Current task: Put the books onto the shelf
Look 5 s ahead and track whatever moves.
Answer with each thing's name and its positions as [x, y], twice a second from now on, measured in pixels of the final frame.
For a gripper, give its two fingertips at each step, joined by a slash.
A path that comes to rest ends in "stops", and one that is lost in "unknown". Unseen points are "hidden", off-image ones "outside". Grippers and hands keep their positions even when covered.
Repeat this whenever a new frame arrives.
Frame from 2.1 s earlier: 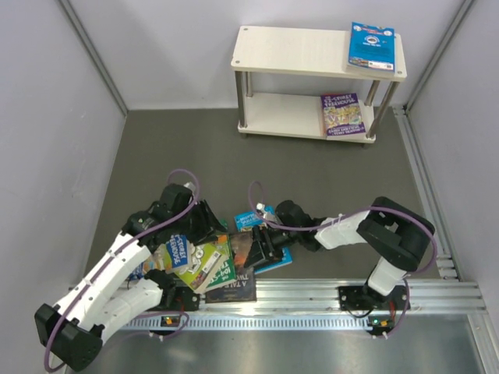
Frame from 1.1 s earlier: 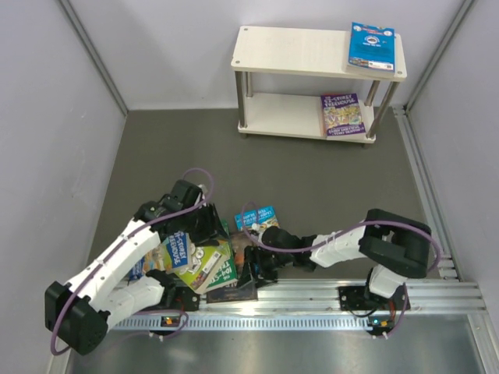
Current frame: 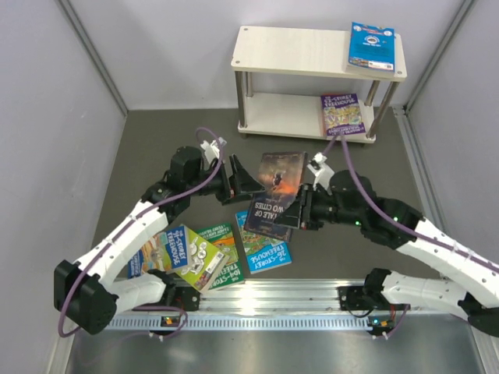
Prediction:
dark Tale of Two Cities book: [275, 196] [282, 186] [283, 183] [287, 176] [289, 170] [281, 142] [277, 129] [279, 126] [282, 116] [340, 62] [381, 33]
robot's left gripper: [251, 197]/[265, 188] [264, 190]/[266, 179] [265, 192]/[268, 180] [269, 179]/[267, 173] [272, 168]/[273, 164] [265, 139]/[267, 134] [262, 135]/[264, 130] [264, 135]/[267, 130] [250, 160]/[268, 148] [226, 176]/[247, 165] [205, 183]/[226, 172]
robot's right gripper: [276, 220]/[279, 220] [281, 210]/[282, 211] [278, 200]/[278, 202] [283, 195]/[283, 197] [288, 185]/[288, 194] [302, 161]/[298, 176] [299, 138]/[299, 157] [301, 134]/[302, 138] [305, 99]/[307, 102] [374, 18]/[375, 22] [414, 20]/[414, 26]

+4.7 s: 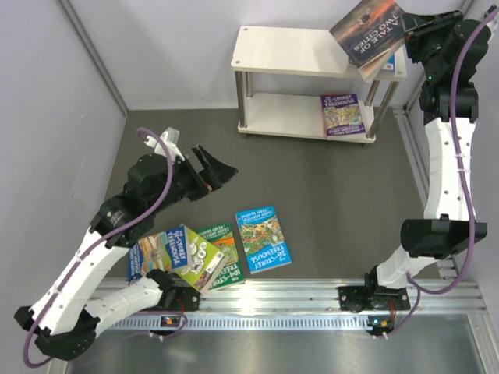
dark Tale of Two Cities book: [370, 35] [379, 37] [370, 43] stops
light blue 26-Storey Treehouse book: [264, 238] [264, 238] [264, 238] [264, 238] [264, 238] [264, 238] [270, 238] [276, 237] [278, 226] [270, 202] [265, 193]
robot's left gripper: [216, 180]/[237, 169] [199, 186]/[220, 174] [197, 186]/[217, 173] [197, 189]/[217, 175] [208, 202]/[232, 190] [234, 234]/[258, 227] [251, 234]/[259, 232] [260, 231]/[261, 231] [246, 220]/[267, 210] [257, 203]/[272, 191] [260, 192]/[263, 189]
robot's right gripper: [402, 16]/[403, 21] [414, 31]/[414, 36] [392, 46]/[392, 51] [402, 28]/[408, 59] [438, 34]/[450, 67] [293, 196]/[314, 206] [284, 224]/[303, 235] [270, 228]/[282, 237] [281, 224]/[284, 226] [274, 196]/[274, 199] [275, 186]/[272, 198]

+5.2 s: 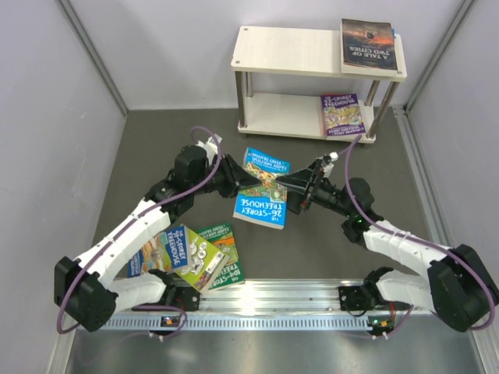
light blue 26-Storey Treehouse book: [262, 188] [259, 167] [266, 123] [293, 68] [327, 52] [360, 37] [370, 35] stops
robot's left gripper: [257, 184]/[260, 181] [253, 162]/[256, 158] [245, 150]/[250, 144] [214, 172]/[233, 158] [203, 187]/[224, 173] [200, 186]/[222, 171] [203, 187]/[225, 172] [196, 190]/[220, 175] [174, 222]/[200, 205] [165, 223]/[190, 204] [163, 228]/[186, 208]
robot's right gripper: [276, 179]/[272, 195] [278, 173]/[276, 185] [271, 160]/[271, 164] [335, 44]/[336, 47] [387, 23]/[387, 27] [381, 39]/[381, 45] [394, 30]/[397, 54] [393, 51]/[406, 73] [242, 194]/[257, 203] [209, 244]/[223, 251] [211, 254]/[228, 258]

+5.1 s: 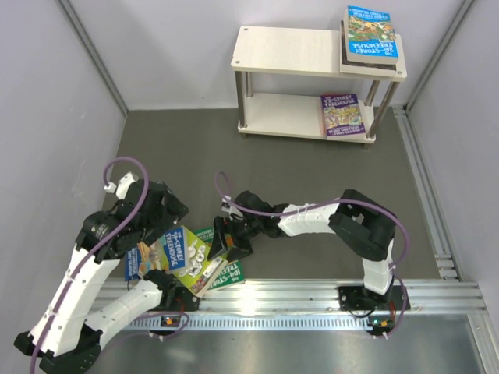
lime green book: [193, 261] [192, 261] [210, 227] [228, 186] [246, 145] [264, 104] [267, 105] [269, 108] stops
dark green 104-Storey Treehouse book: [219, 256] [219, 256] [224, 255] [224, 255] [224, 254] [224, 254] [224, 254] [224, 254] [226, 255] [234, 256] [238, 256]
robot's left gripper: [163, 229]/[186, 209] [165, 230]/[187, 210] [167, 229]/[191, 211] [175, 221]/[199, 204] [178, 214]/[203, 199] [176, 214]/[202, 200] [174, 210]/[200, 195] [185, 227]/[211, 214] [199, 262]/[223, 250] [222, 256]/[224, 255] [222, 255]/[227, 252]
robot's right gripper: [209, 259]/[226, 261] [213, 268]/[219, 268] [230, 229]/[233, 229] [281, 150]/[284, 152] [278, 131]/[280, 135] [268, 109]/[269, 113] [269, 111]/[279, 130] [274, 129]/[288, 147] [252, 223]/[272, 233] [234, 242]/[250, 248] [238, 243]/[254, 251]

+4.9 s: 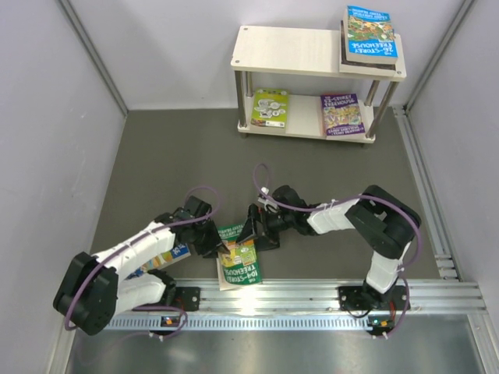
dark green 104-Storey Treehouse book: [238, 256] [238, 253] [238, 248] [235, 233] [237, 209] [243, 190] [245, 185] [242, 186] [234, 181] [228, 180] [227, 179]
robot's left gripper: [223, 255]/[227, 252] [223, 252]/[228, 249] [223, 252]/[228, 248] [212, 242]/[232, 228] [214, 213]/[232, 198] [222, 204]/[235, 186] [229, 196]/[233, 189] [228, 193]/[231, 188] [221, 188]/[225, 183] [213, 186]/[217, 181] [211, 184]/[215, 179]
robot's right gripper: [237, 243]/[253, 250] [242, 242]/[256, 253] [244, 246]/[248, 250] [243, 234]/[245, 237] [250, 200]/[250, 204] [260, 184]/[259, 188] [260, 183]/[258, 187] [257, 184]/[255, 190] [239, 185]/[238, 190] [230, 183]/[230, 188] [226, 178]/[226, 190]

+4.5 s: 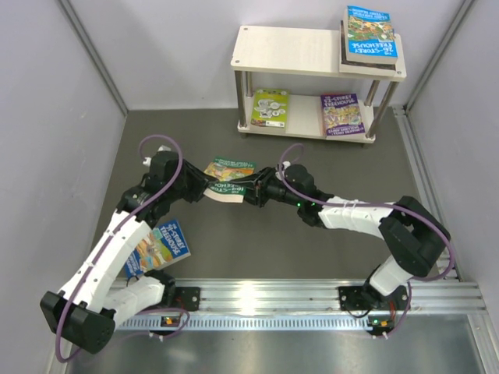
dark green 104-Storey Treehouse book: [228, 180] [227, 179] [226, 178] [225, 178] [229, 172] [236, 153] [250, 133] [264, 112] [271, 104] [273, 104] [275, 108]
robot's left gripper: [212, 186]/[216, 180] [211, 184]/[215, 179] [208, 182]/[212, 177] [206, 181]/[210, 175] [210, 178]/[215, 173] [192, 194]/[204, 182] [174, 212]/[188, 199] [172, 216]/[185, 204] [164, 226]/[175, 213] [166, 229]/[175, 216] [169, 229]/[179, 216]
robot's right gripper: [230, 182]/[230, 188] [225, 179]/[226, 190] [222, 180]/[223, 188] [220, 183]/[220, 188] [230, 179]/[231, 183] [255, 150]/[257, 153] [272, 131]/[274, 134] [268, 120]/[269, 123] [275, 113]/[276, 116] [270, 107]/[275, 119] [272, 109]/[279, 127]

